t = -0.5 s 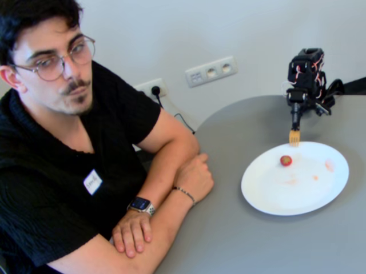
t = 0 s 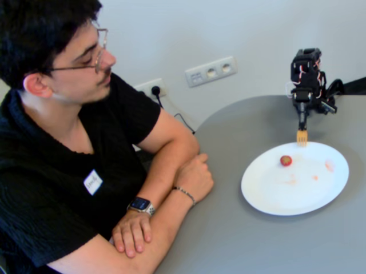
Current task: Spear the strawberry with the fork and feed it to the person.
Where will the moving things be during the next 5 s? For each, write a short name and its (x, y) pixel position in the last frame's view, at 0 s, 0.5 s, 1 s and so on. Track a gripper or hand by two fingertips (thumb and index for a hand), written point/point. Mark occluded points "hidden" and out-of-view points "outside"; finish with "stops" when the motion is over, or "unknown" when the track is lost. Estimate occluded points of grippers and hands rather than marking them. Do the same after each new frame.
small wooden fork: (302, 136) (300, 132) (297, 128) (289, 132) (281, 146) (279, 154) (276, 149) (277, 147) (281, 139) (287, 143) (285, 146)
black robot gripper: (302, 130)/(304, 129) (300, 125)/(301, 124) (297, 121)/(299, 120) (289, 125)/(291, 124) (281, 139)/(284, 138) (279, 148)/(281, 147) (276, 143)/(278, 142) (276, 141)/(279, 140) (280, 133)/(282, 132) (287, 136)/(289, 135) (285, 140)/(287, 138)

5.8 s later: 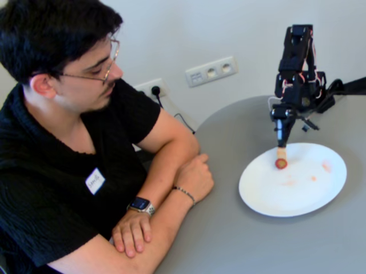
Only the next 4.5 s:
red strawberry: (281, 163) (278, 160) (257, 144) (208, 108) (168, 79) (145, 73) hidden hidden hidden hidden
small wooden fork: (281, 153) (278, 151) (259, 134) (215, 98) (179, 72) (157, 68) (148, 74) (146, 80) (156, 85) (200, 84)
black robot gripper: (281, 147)/(283, 146) (278, 145)/(280, 144) (260, 128)/(262, 127) (218, 92)/(220, 94) (184, 67)/(186, 70) (163, 64)/(164, 67) (155, 71)/(156, 74) (154, 77)/(155, 80) (163, 81)/(165, 84) (205, 78)/(208, 80)
operator's hand: outside outside outside outside (364, 34)/(357, 35) (353, 36)/(345, 36) (344, 41)/(336, 40) (342, 46)/(335, 45) (340, 51)/(333, 49) outside

